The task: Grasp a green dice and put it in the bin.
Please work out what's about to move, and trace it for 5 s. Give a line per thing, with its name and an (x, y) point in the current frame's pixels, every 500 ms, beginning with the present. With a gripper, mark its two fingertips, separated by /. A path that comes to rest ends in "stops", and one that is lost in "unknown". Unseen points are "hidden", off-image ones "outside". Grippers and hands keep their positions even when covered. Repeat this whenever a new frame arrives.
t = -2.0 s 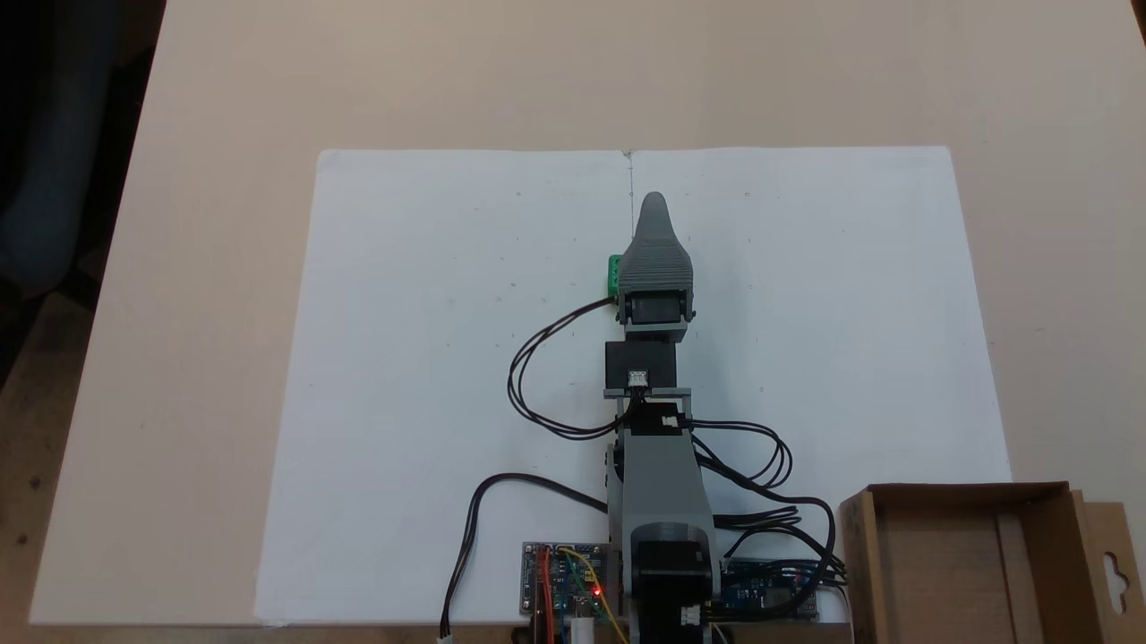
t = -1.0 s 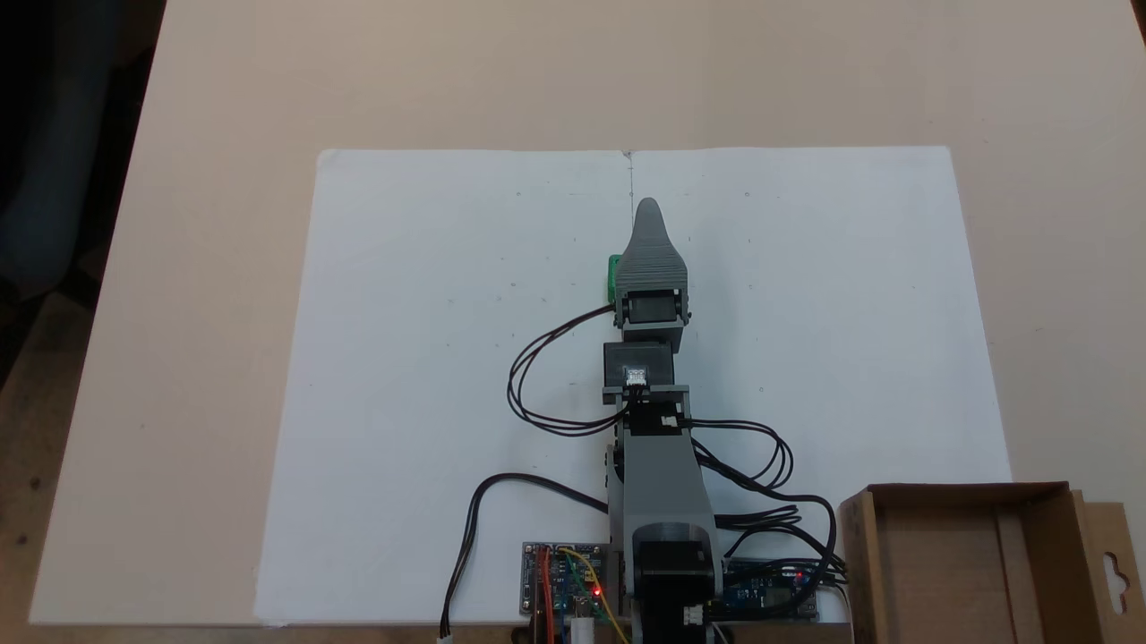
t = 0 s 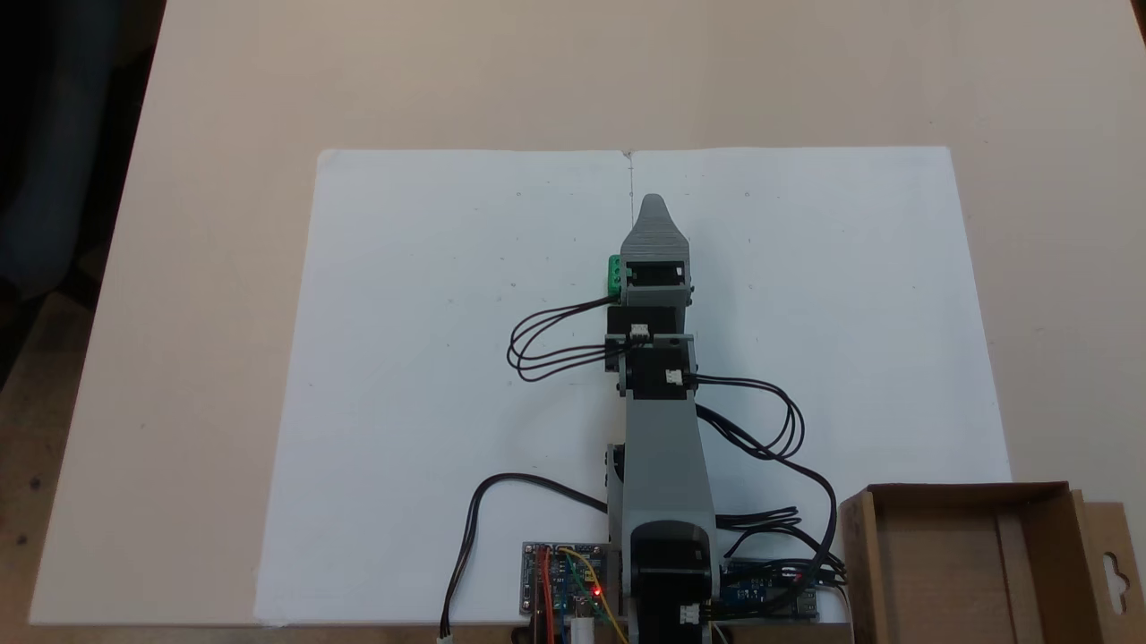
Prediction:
gripper: (653, 152)/(645, 196) (650, 132)/(644, 193) (625, 145)/(633, 212) (585, 152)/(608, 213) (586, 173)/(607, 229) (595, 170)/(614, 226) (594, 164)/(612, 218) (601, 174)/(616, 228) (604, 186)/(617, 239) (605, 192)/(618, 242) (614, 209)/(621, 238)

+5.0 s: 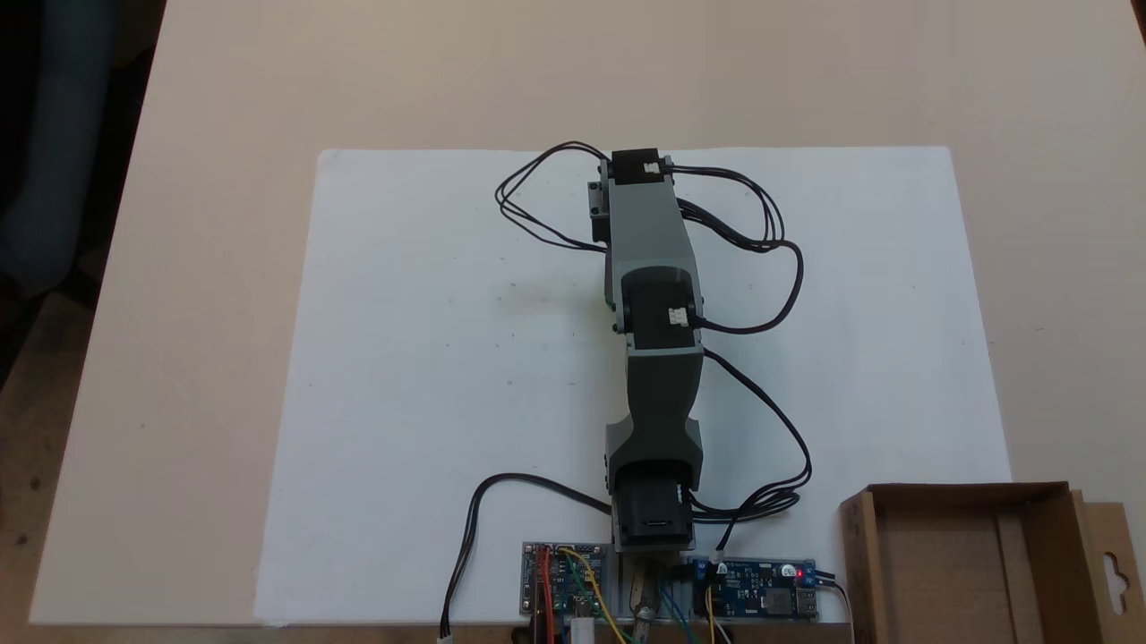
green dice: (632, 281) hidden hidden hidden hidden hidden (972, 588) stops
gripper: (614, 209)/(621, 238) (652, 167)/(654, 197) (906, 96)/(891, 130) outside/(1108, 325) outside/(1115, 506) outside/(1115, 574) outside/(1122, 570) outside/(1077, 290) (860, 35)/(823, 100) (700, 135)/(685, 189) (647, 223)/(639, 265)

